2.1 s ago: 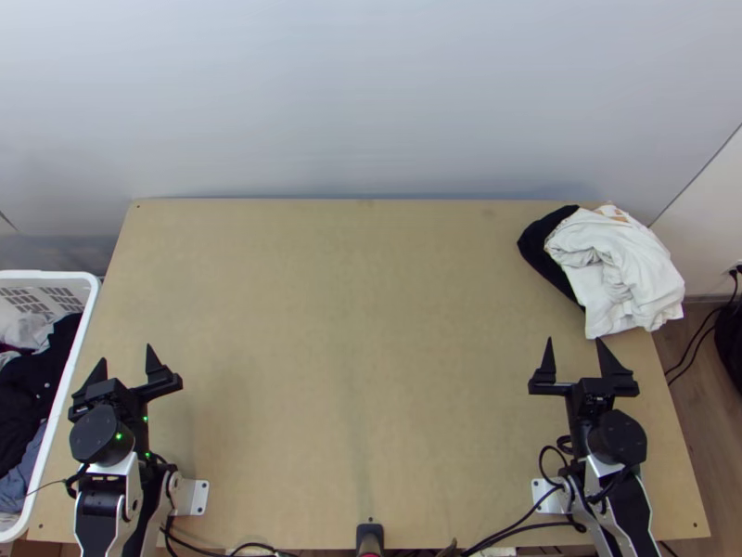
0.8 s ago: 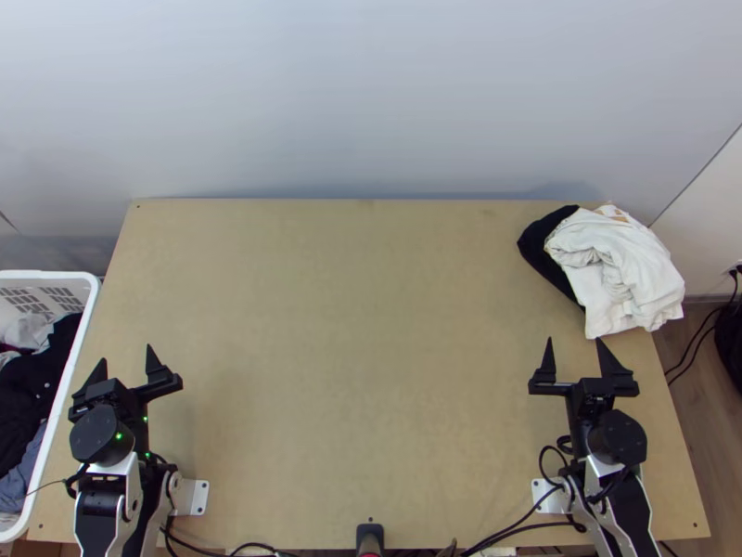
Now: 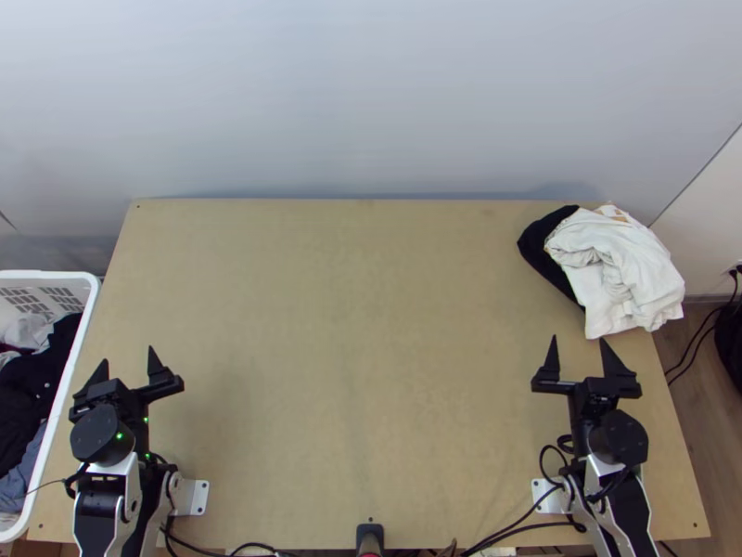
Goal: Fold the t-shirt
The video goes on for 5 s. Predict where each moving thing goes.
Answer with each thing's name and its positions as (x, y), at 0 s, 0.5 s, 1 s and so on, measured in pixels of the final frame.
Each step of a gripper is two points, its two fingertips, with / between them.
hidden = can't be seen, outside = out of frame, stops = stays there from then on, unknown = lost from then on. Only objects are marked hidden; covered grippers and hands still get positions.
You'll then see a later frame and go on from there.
black t-shirt: (16, 411) (16, 411) (16, 411) (16, 411) (16, 411) (16, 411) (16, 411) (16, 411) (14, 410) (3, 408) (67, 316)
robot's left gripper: (107, 359)/(154, 345) (91, 352)/(142, 339) (34, 311)/(89, 289) outside/(5, 281) outside outside outside outside outside outside outside
robot's right gripper: (553, 335)/(604, 338) (585, 322)/(645, 328) (604, 286)/(667, 297) (588, 271)/(650, 280) (565, 269)/(625, 274) (550, 263)/(608, 266) (543, 272)/(599, 272) (537, 278)/(592, 276) (537, 275)/(592, 273) (541, 261)/(597, 261) (555, 244)/(615, 246)

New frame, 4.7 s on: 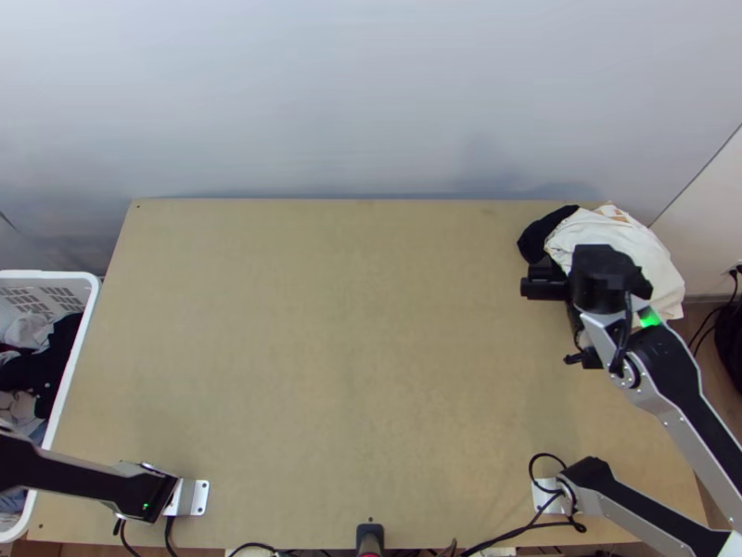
black t-shirt: hidden (67, 316) (177, 313) (290, 313) (334, 350) (349, 361) stops
robot's left gripper: outside (80, 224)/(80, 224) (268, 239)/(268, 239) (413, 250)/(413, 250) (479, 349)/(487, 356) (421, 315)/(462, 342) (270, 280)/(311, 284) (192, 312)/(231, 303) (174, 332)/(212, 319) (150, 341)/(187, 325) (147, 347)/(183, 330)
robot's right gripper: (545, 254)/(603, 254) (564, 238)/(626, 242) (584, 234)/(648, 243) (603, 223)/(665, 239) (608, 225)/(666, 246) (587, 226)/(642, 245) (533, 219)/(585, 229) (448, 240)/(493, 242) (364, 278)/(402, 274) (340, 286)/(376, 282) (335, 282)/(370, 277)

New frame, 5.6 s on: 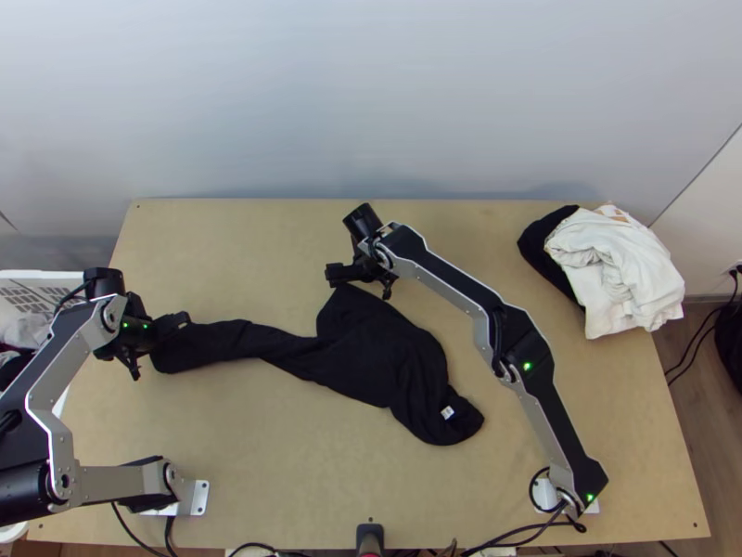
black t-shirt: (350, 362) (350, 361) (344, 356) (327, 339) (307, 245) (316, 195) (421, 264) (446, 322) (429, 344) stops
robot's left gripper: (162, 345)/(181, 336) (168, 332)/(168, 332) (160, 325)/(160, 325) (136, 280)/(136, 280) (69, 205)/(69, 205) outside (41, 209)/(41, 209) (147, 286)/(161, 279) (200, 311)/(236, 301) (274, 348)/(310, 358) (304, 381)/(337, 400)
robot's right gripper: (333, 279)/(368, 275) (332, 285)/(365, 280) (344, 291)/(346, 291) (363, 241)/(363, 241) (449, 144)/(449, 144) (630, 59)/(630, 59) outside (649, 135)/(649, 135) (525, 200)/(525, 200) (513, 210)/(513, 210) (520, 211)/(520, 211)

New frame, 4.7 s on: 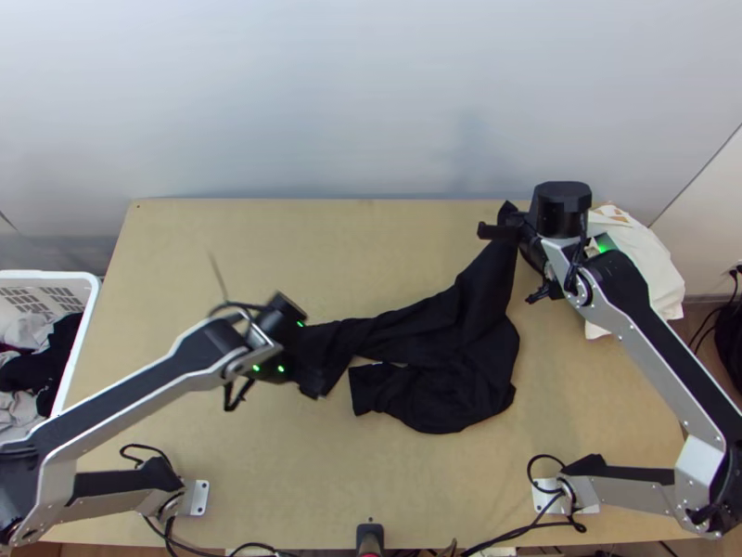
black t-shirt: (424, 347) (424, 347) (424, 347) (426, 346) (427, 343) (418, 300) (390, 232) (367, 228) (350, 271) (351, 323) (350, 340)
robot's left gripper: (289, 366)/(323, 381) (311, 383)/(341, 401) (318, 384)/(340, 396) (321, 385)/(330, 390) (312, 357)/(312, 357) (234, 232)/(234, 232) (77, 132)/(77, 132) outside outside outside (111, 204)/(111, 204)
robot's right gripper: (516, 210)/(516, 210) (522, 213)/(522, 213) (527, 217)/(527, 217) (531, 219)/(531, 219) (539, 213)/(539, 213) (586, 170)/(586, 170) (707, 105)/(707, 105) outside outside outside (650, 168)/(650, 168)

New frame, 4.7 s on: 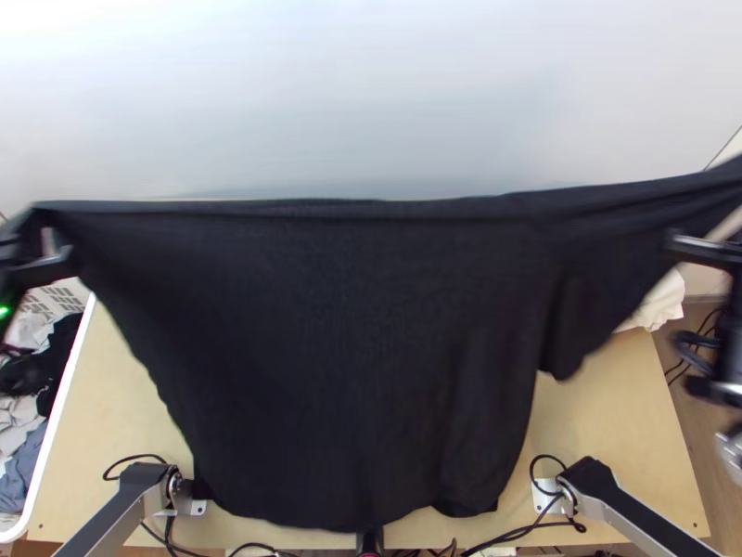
black t-shirt: (354, 339) (348, 341) (341, 327) (335, 314) (334, 317) (334, 328) (336, 342) (338, 348) stops
robot's left gripper: (37, 203)/(37, 203) (138, 203)/(138, 203) (164, 198)/(164, 198) (170, 194)/(170, 194) (177, 191)/(177, 191) (180, 223)/(180, 223) (171, 266)/(171, 266) (176, 308)/(176, 308) (167, 330)/(167, 330) (171, 336)/(171, 336) (175, 355)/(195, 347)
robot's right gripper: outside (597, 173)/(597, 173) (535, 164)/(535, 164) (512, 160)/(512, 160) (502, 170)/(502, 170) (492, 203)/(492, 203) (496, 252)/(496, 252) (497, 296)/(497, 296) (496, 321)/(496, 321) (492, 329)/(494, 329) (476, 319)/(517, 323)

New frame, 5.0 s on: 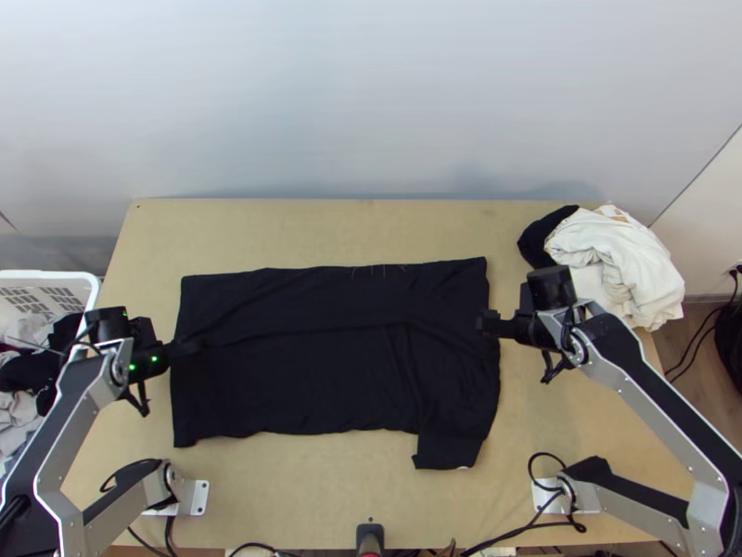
black t-shirt: (339, 353) (339, 353) (339, 353) (338, 353) (339, 352) (344, 346) (342, 341) (340, 336) (339, 329) (340, 316) (340, 304)
robot's left gripper: (175, 355)/(195, 347) (171, 383)/(193, 381) (170, 402)/(193, 405) (173, 411)/(189, 414) (185, 392)/(185, 392) (172, 350)/(172, 350) (166, 333)/(166, 333) (165, 327)/(165, 327) (160, 325)/(160, 325) (155, 314)/(155, 314) (157, 288)/(157, 288)
robot's right gripper: (476, 319)/(517, 323) (480, 318)/(523, 321) (475, 331)/(518, 331) (471, 339)/(514, 337) (454, 395)/(494, 380) (452, 457)/(484, 429) (451, 470)/(464, 454) (446, 441)/(446, 441) (453, 366)/(453, 366) (471, 290)/(471, 290) (471, 248)/(471, 248)

